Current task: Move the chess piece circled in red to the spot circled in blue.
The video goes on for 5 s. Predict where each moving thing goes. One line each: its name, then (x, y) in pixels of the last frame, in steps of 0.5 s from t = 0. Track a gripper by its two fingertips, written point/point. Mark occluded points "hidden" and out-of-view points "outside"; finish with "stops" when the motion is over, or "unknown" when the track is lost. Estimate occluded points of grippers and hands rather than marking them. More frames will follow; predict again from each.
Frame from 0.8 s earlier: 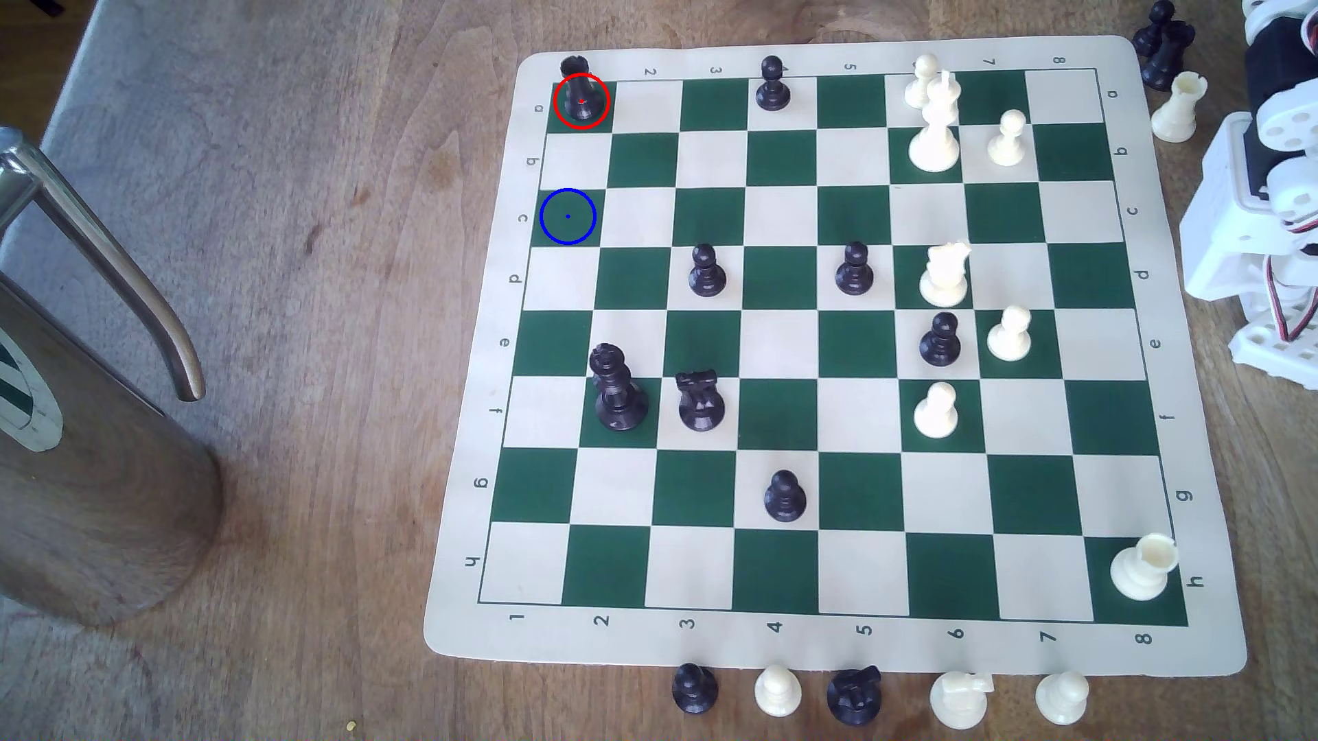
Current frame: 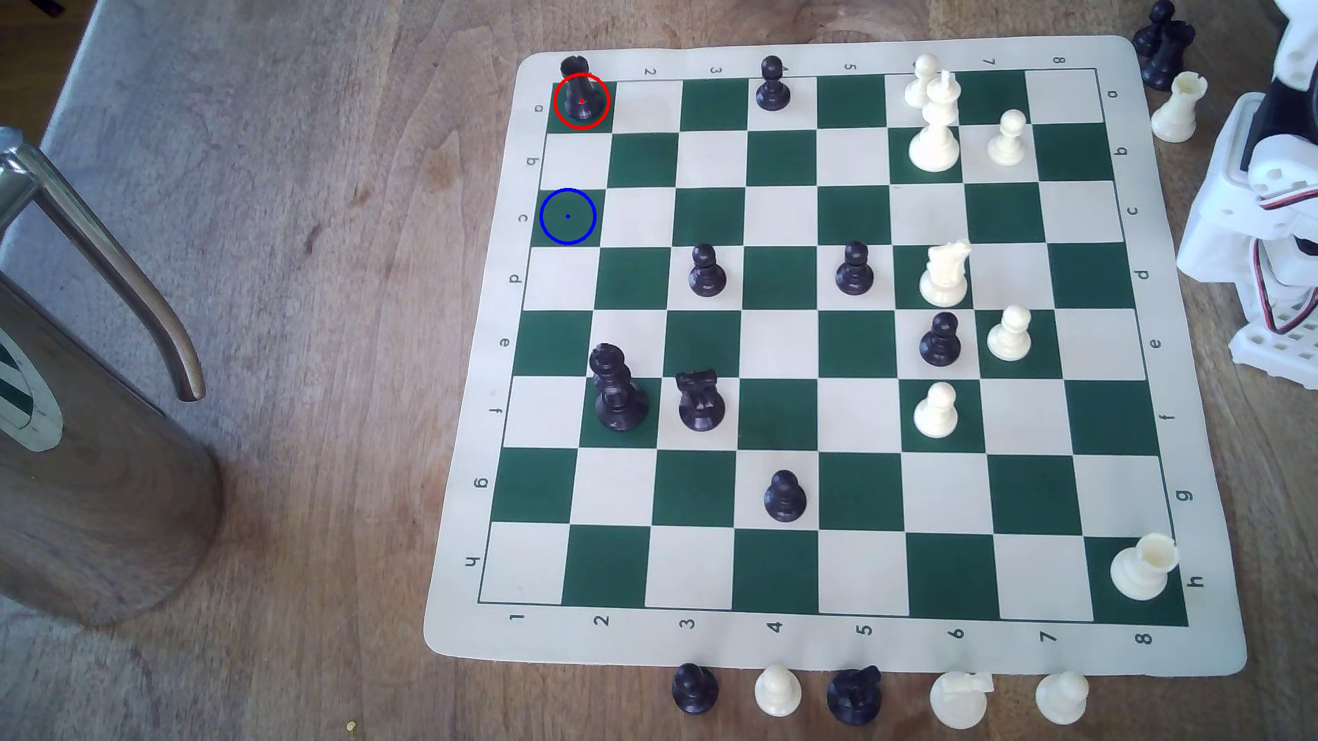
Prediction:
gripper: outside outside outside outside outside (565, 30)/(588, 11) (561, 43)/(591, 17) (567, 63)/(598, 38) (563, 67)/(593, 42) (555, 81)/(581, 58) (554, 84)/(561, 77)

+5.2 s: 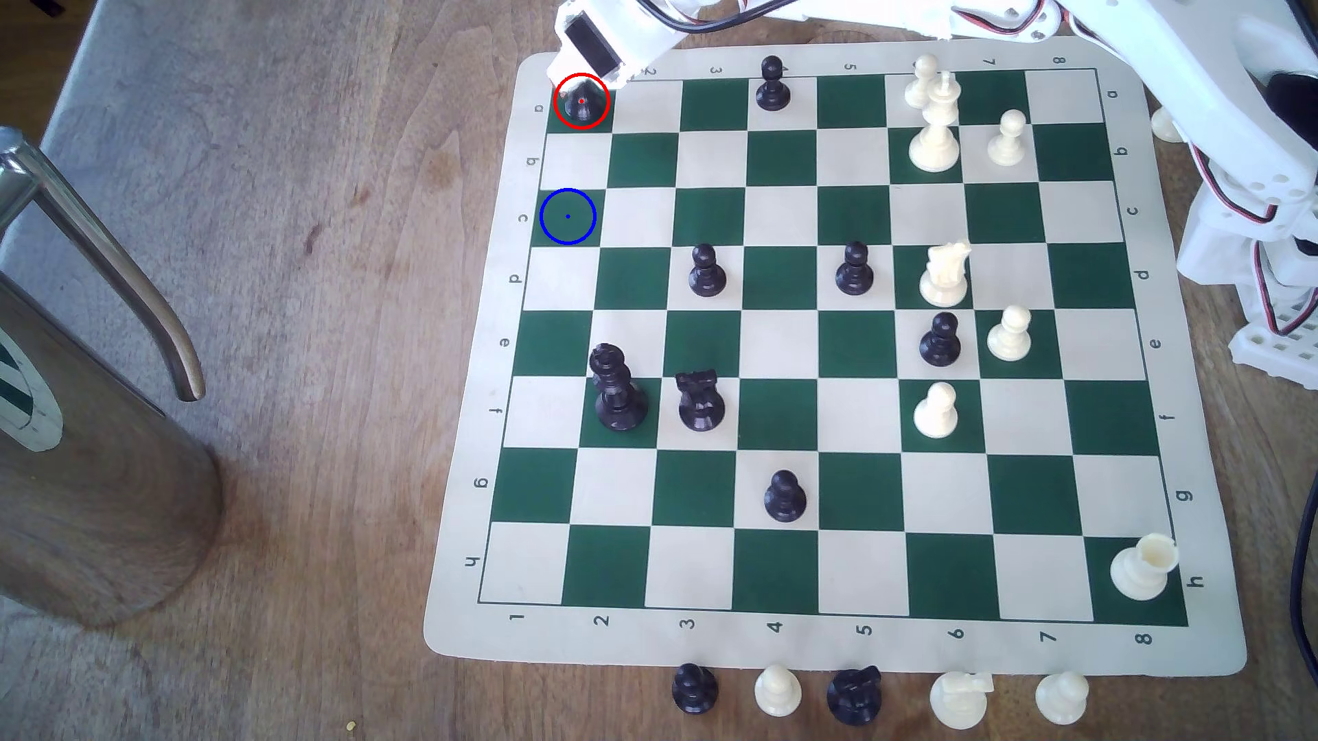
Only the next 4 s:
black rook chess piece: (581, 91) (569, 56) (556, 50) (541, 112) (556, 172) (565, 200) (569, 208) stops
gripper: (554, 84)/(561, 77) (544, 69)/(552, 62) (521, 9)/(530, 2) (493, 116)/(500, 107) (511, 175)/(518, 166) (534, 202)/(539, 193) (531, 209)/(536, 199) (539, 214)/(554, 189) (564, 211)/(583, 181)

